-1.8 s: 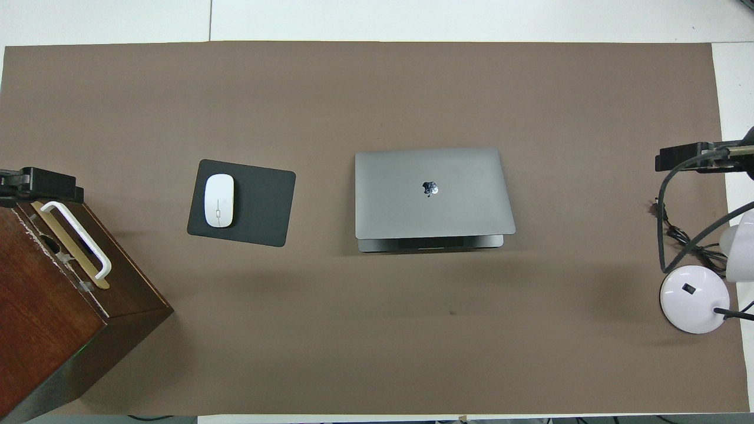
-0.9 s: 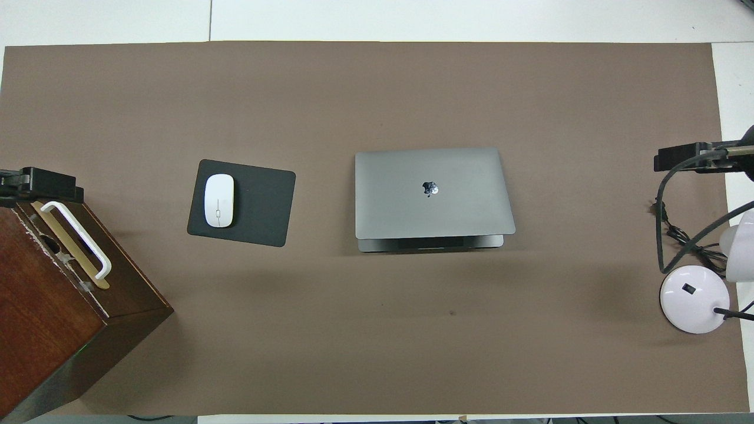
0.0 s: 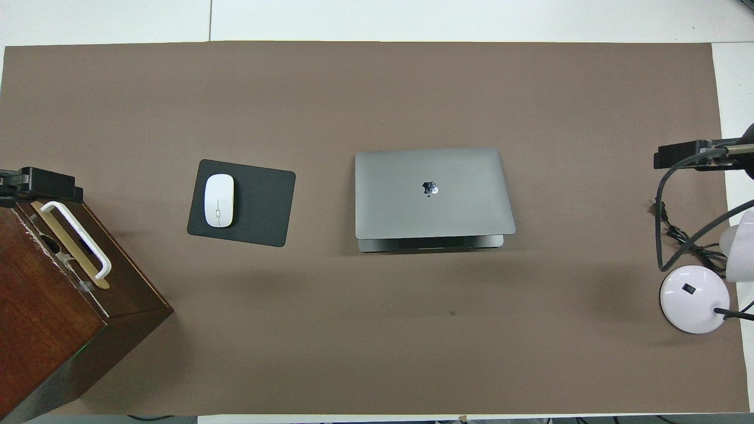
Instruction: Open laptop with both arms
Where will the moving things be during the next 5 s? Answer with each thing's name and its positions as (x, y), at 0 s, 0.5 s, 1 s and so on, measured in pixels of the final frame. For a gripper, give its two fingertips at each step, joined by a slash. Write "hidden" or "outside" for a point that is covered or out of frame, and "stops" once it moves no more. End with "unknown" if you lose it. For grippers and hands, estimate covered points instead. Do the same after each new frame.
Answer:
robot's left gripper: (76, 195)/(13, 200) (69, 195)/(6, 201) (65, 195)/(2, 201) (65, 194)/(1, 200) (47, 196)/(36, 197) (45, 195)/(45, 195) (88, 198)/(87, 199) (132, 211)/(132, 211) (175, 221)/(174, 221) (214, 225)/(214, 225) (272, 235)/(271, 235)
robot's right gripper: (727, 159)/(661, 160) (727, 160)/(661, 160) (727, 160)/(661, 160) (723, 152)/(657, 151) (654, 188)/(602, 184) (592, 232)/(550, 227) (520, 256)/(490, 239) (495, 277)/(475, 251) (483, 262)/(467, 233) (482, 243)/(465, 214) (484, 236)/(467, 207)

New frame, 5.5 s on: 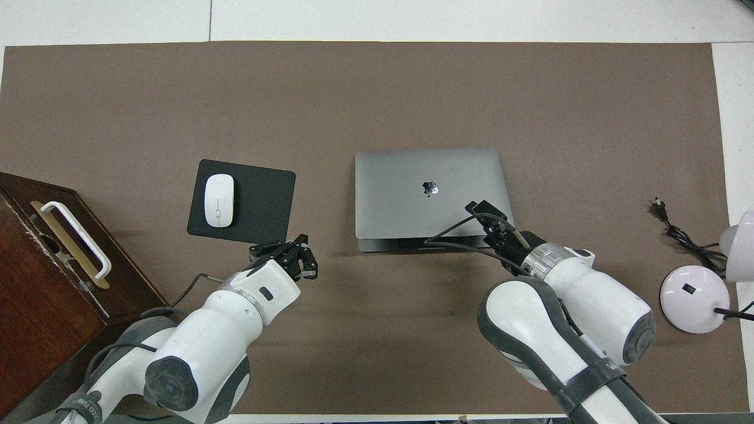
robot's left gripper: (315, 238)/(315, 238) (346, 248)/(346, 248) (358, 251)/(358, 251) (368, 242)/(368, 242) stops
robot's right gripper: (486, 235)/(470, 206) (486, 235)/(469, 206) (486, 235)/(469, 206) (486, 235)/(469, 206) (486, 235)/(469, 207) (492, 230)/(475, 201) (489, 223)/(472, 194) (486, 212)/(469, 183) (486, 199)/(470, 168) (490, 168)/(479, 133) (505, 135)/(499, 97)

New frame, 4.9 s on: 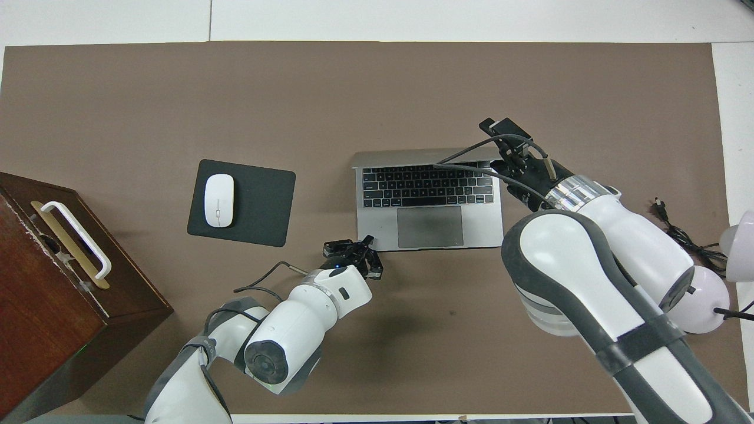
silver laptop: (429, 199) (431, 185) (431, 178) stops
robot's left gripper: (372, 238)/(371, 237) (372, 238)/(371, 237) (372, 238)/(371, 237) (372, 238)/(371, 237) (372, 238)/(371, 237) (371, 237)/(371, 237) (363, 227)/(363, 227) (365, 224)/(364, 224) (351, 220)/(351, 220) (339, 211)/(339, 211) (274, 199)/(274, 199)
robot's right gripper: (501, 146)/(493, 109) (518, 116)/(515, 74) (519, 112)/(516, 70) (518, 102)/(516, 60) (502, 100)/(498, 59) (485, 118)/(477, 79) (500, 149)/(482, 119) (533, 156)/(506, 134) (559, 162)/(526, 146) (596, 174)/(556, 164) (647, 196)/(600, 189)

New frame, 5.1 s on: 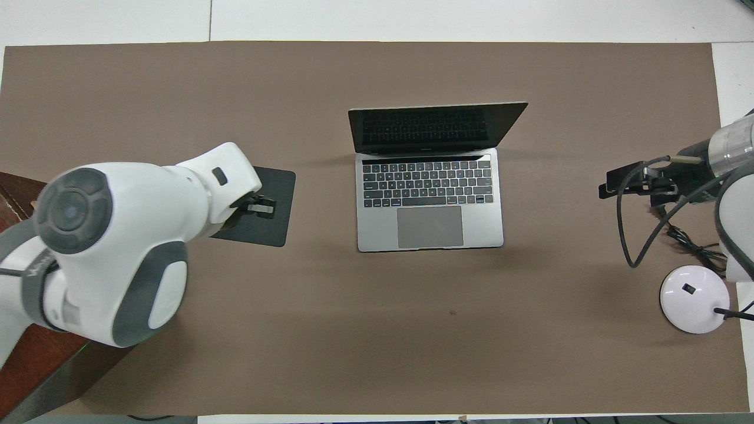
robot's left gripper: (260, 198)/(260, 198) (174, 205)/(152, 202) (131, 210)/(74, 205) (82, 207)/(19, 209) (41, 219)/outside (43, 203)/outside (67, 198)/(4, 205) (70, 202)/(8, 209) stops
robot's right gripper: (650, 198)/(602, 191) (676, 226)/(623, 220) (685, 237)/(624, 232) (674, 205)/(611, 203) (676, 197)/(615, 194) (671, 194)/(611, 191) (676, 195)/(615, 192) (708, 185)/(641, 182) (711, 185)/(644, 182) (727, 187)/(657, 185) (729, 187)/(660, 184)

